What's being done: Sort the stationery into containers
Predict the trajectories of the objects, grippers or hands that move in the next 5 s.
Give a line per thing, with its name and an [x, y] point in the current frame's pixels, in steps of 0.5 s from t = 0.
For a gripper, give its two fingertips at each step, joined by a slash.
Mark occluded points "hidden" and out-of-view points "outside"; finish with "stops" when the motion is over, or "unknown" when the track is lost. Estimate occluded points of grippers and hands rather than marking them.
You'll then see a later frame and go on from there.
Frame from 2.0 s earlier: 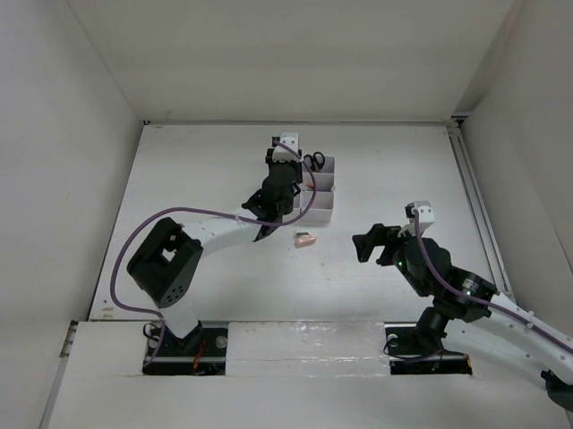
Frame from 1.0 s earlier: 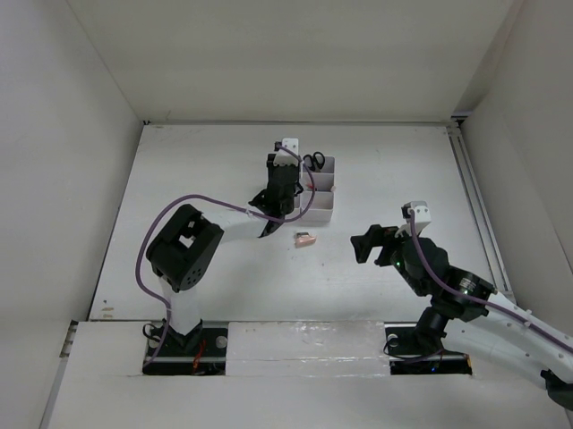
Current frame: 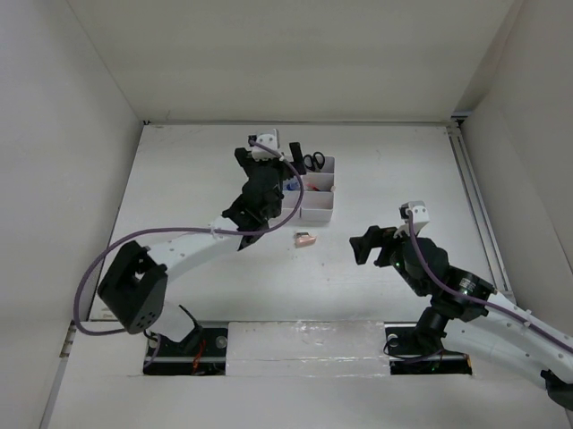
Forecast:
pink mini stapler: [305, 240] [305, 240] [305, 240] [305, 240] [305, 240] [305, 240] hidden [301, 250] [304, 235] [307, 219] [309, 206]
robot's left gripper: [259, 148]/[295, 145] [250, 183]/[284, 178] [240, 223]/[271, 216] [230, 227]/[259, 219] [234, 231]/[263, 223] [236, 230]/[265, 223] [234, 232]/[264, 225] [234, 232]/[264, 226] [247, 219]/[272, 216] [279, 215]/[299, 217] [291, 206]/[309, 210]
robot's right gripper: [351, 238]/[381, 234] [324, 251]/[351, 239] [299, 257]/[314, 231] [303, 245]/[311, 219] [312, 253]/[317, 226] [312, 253]/[316, 226] [308, 244]/[309, 235] [305, 255]/[306, 245] [290, 231]/[297, 222] [302, 221]/[312, 215] [301, 220]/[311, 214]

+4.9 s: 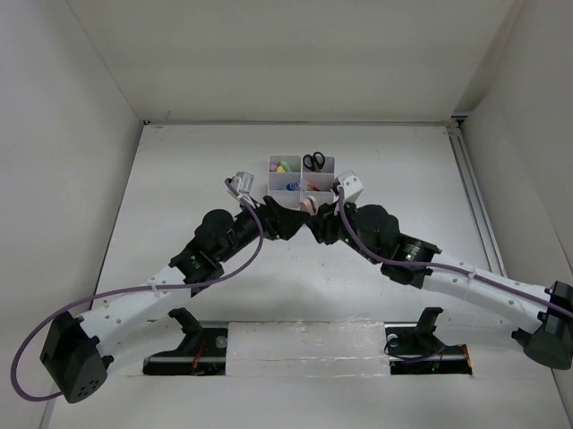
robot's left gripper: [289, 209]/[308, 212] [300, 206]/[309, 207] [310, 202]/[314, 203] [293, 185]/[298, 186] [291, 170]/[296, 173] [294, 180]/[299, 183] [292, 179]/[297, 182] [290, 182]/[295, 185] [290, 185]/[295, 188] [288, 188]/[292, 190] [284, 186]/[289, 188]
robot's right gripper: [303, 218]/[313, 212] [298, 226]/[308, 219] [293, 226]/[317, 210] [334, 225]/[361, 208] [348, 239]/[375, 222] [346, 240]/[373, 223] [350, 240]/[376, 222] stops

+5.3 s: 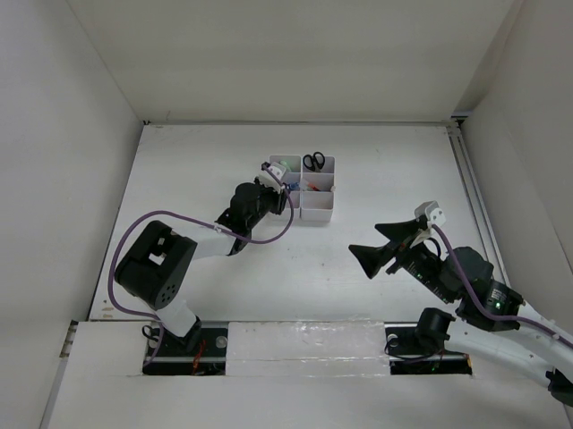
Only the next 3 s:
robot's left gripper: [283, 186]/[289, 189] [280, 185]/[291, 190] [269, 174]/[297, 187] [236, 173]/[268, 170] [196, 196]/[223, 180] [188, 218]/[219, 204] [183, 219]/[213, 206]
robot's right gripper: [349, 244]/[374, 225] [349, 244]/[374, 225] [347, 245]/[372, 225] [364, 224]/[395, 215] [408, 221]/[438, 215] [408, 223]/[439, 218] [416, 228]/[446, 223]

